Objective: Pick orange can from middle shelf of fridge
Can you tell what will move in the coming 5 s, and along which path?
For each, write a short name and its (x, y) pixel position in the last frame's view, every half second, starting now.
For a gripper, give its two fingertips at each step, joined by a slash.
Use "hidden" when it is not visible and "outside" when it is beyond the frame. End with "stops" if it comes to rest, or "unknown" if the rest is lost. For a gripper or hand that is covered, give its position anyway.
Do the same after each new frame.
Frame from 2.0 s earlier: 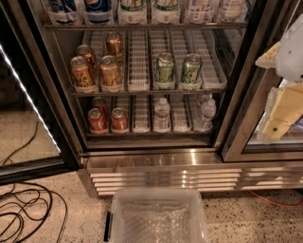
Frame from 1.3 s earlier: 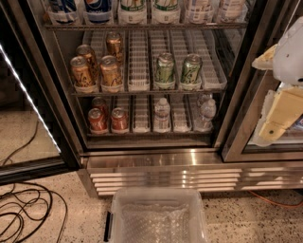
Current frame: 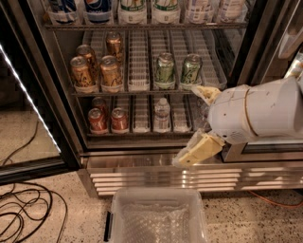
robot gripper with yellow fingers: (174, 163)/(192, 88) (151, 158)/(177, 85) (127, 157)/(158, 87) (107, 158)/(141, 91) (100, 158)/(140, 94) (100, 156)/(146, 97) (100, 154)/(153, 101) (72, 151)/(125, 96) (59, 147)/(112, 95) (53, 144)/(106, 97) (48, 140)/(101, 98)

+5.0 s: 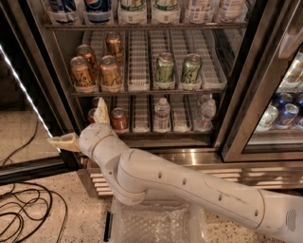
robot gripper with yellow fingers: (48, 140)/(101, 98) (48, 136)/(100, 98) (48, 128)/(98, 95) (51, 116)/(92, 92) (53, 107)/(88, 88) (54, 100)/(85, 84) (56, 93)/(83, 81) (57, 90)/(84, 79) (59, 86)/(85, 77) (62, 84)/(87, 77) (65, 83)/(90, 76)

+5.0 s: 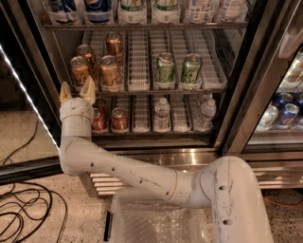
orange soda can: (82, 74) (82, 74) (82, 74) (82, 74) (82, 73) (82, 74) (83, 75) (83, 71) (80, 59) (85, 62) (101, 95)
orange soda can: (88, 62) (88, 62) (88, 62) (88, 62) (88, 61) (88, 61) (89, 61) (89, 62) hidden hidden (83, 74)
robot gripper with yellow fingers: (65, 83)/(90, 76) (68, 79)/(93, 73) (69, 75)/(94, 70) (68, 71)/(93, 66) (69, 69)/(93, 64) (69, 70)/(93, 64) (70, 73)/(94, 65) (68, 69)/(94, 60) (63, 59)/(92, 47) (66, 63)/(96, 49) (82, 96)/(112, 83)

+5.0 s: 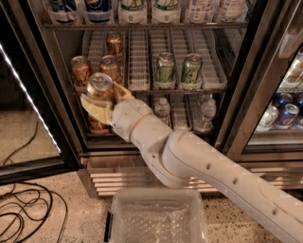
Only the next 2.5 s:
orange soda can: (101, 95) (134, 112) (156, 118) (151, 118) (140, 124) (133, 141)
robot gripper with yellow fingers: (82, 96)/(112, 83) (118, 112)/(144, 99) (139, 121)/(164, 103) (135, 129)/(157, 102) (125, 140)/(140, 104) (120, 161)/(126, 119)

